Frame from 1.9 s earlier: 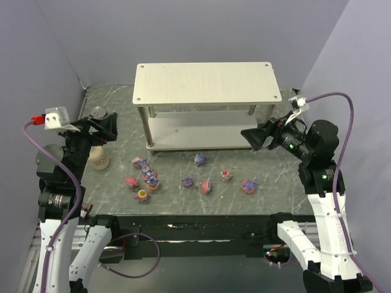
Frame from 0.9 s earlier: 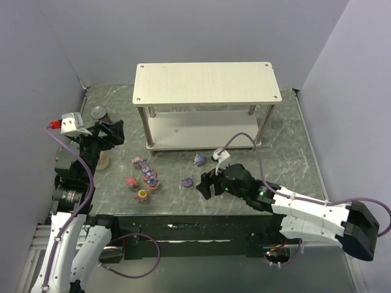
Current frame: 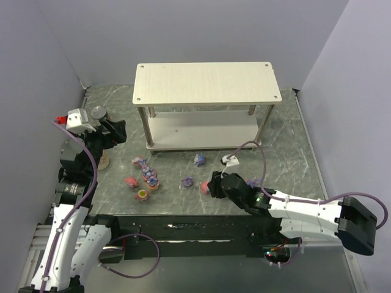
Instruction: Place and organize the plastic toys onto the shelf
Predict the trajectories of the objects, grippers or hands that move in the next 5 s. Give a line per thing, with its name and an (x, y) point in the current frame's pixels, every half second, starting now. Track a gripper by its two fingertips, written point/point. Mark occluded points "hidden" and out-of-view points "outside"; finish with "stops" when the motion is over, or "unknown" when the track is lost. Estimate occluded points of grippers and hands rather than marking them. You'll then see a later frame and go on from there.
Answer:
robot's right gripper: (208, 185)/(215, 183) (211, 190)/(216, 189) (207, 193)/(211, 192) (201, 194)/(204, 194) (198, 201)/(208, 198) (191, 193)/(206, 189) (195, 191)/(213, 188) (193, 186)/(210, 180) (195, 184)/(204, 180) (201, 189)/(210, 185) (203, 146)/(214, 143)

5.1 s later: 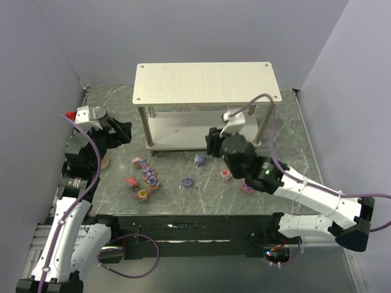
robot's right gripper: (207, 136)/(218, 134) (238, 94)/(250, 95) (243, 90)/(255, 91) (240, 87)/(256, 90) (234, 88)/(258, 89) (240, 88)/(263, 81) (237, 93)/(257, 80) (236, 93)/(253, 80) (237, 92)/(249, 83) (252, 87)/(267, 85) (253, 85)/(269, 84)

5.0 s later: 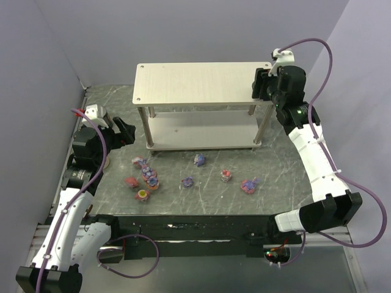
robot's left gripper: (113, 130)/(134, 127) (113, 130)/(134, 127) (114, 130)/(134, 127) (114, 130)/(134, 127) (120, 130)/(141, 129) (125, 131)/(144, 131) stops
robot's right gripper: (253, 85)/(269, 84) (250, 85)/(270, 83) (248, 88)/(272, 85) (257, 95)/(282, 92) (222, 155)/(243, 154) (212, 170)/(233, 172) (211, 175)/(231, 177) (215, 173)/(232, 175) (222, 175)/(231, 176) (218, 162)/(229, 163) (220, 123)/(233, 123)

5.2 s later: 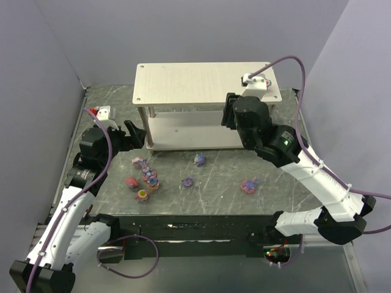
robot's right gripper: (225, 108)/(239, 109) (226, 96)/(239, 96) (222, 91)/(235, 90) (226, 94)/(238, 93) (223, 92)/(238, 90) (220, 92)/(237, 90) (221, 92)/(240, 90) (222, 92)/(239, 90) (225, 89)/(238, 88) (229, 89)/(241, 88) (223, 90)/(245, 89)

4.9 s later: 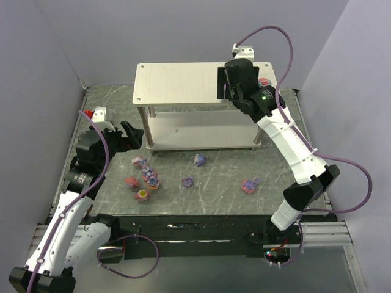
robot's left gripper: (122, 132)/(142, 130) (121, 132)/(142, 130) (120, 135)/(140, 133) (114, 146)/(134, 143) (102, 151)/(122, 145) (103, 152)/(123, 146) stops
robot's right gripper: (224, 89)/(244, 88) (224, 91)/(249, 90) (224, 126)/(246, 119) (185, 172)/(204, 161) (143, 207)/(163, 195) (134, 210)/(153, 199) (132, 202)/(150, 193) (132, 197)/(150, 189) (136, 195)/(149, 190) (143, 195)/(157, 188) (154, 167)/(170, 159)

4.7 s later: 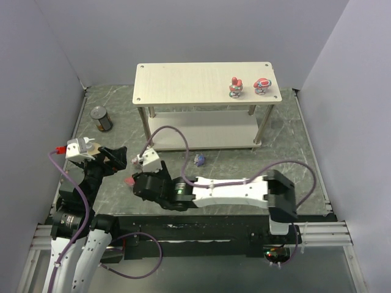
robot's right gripper: (143, 185)/(158, 177) (170, 139)/(187, 133) (186, 98)/(205, 95) (188, 96)/(206, 92) (192, 92)/(209, 89) (194, 90)/(211, 87) (194, 88)/(210, 86) (192, 89)/(212, 86) (189, 87)/(213, 83) (194, 82)/(220, 78) (205, 115)/(229, 105)

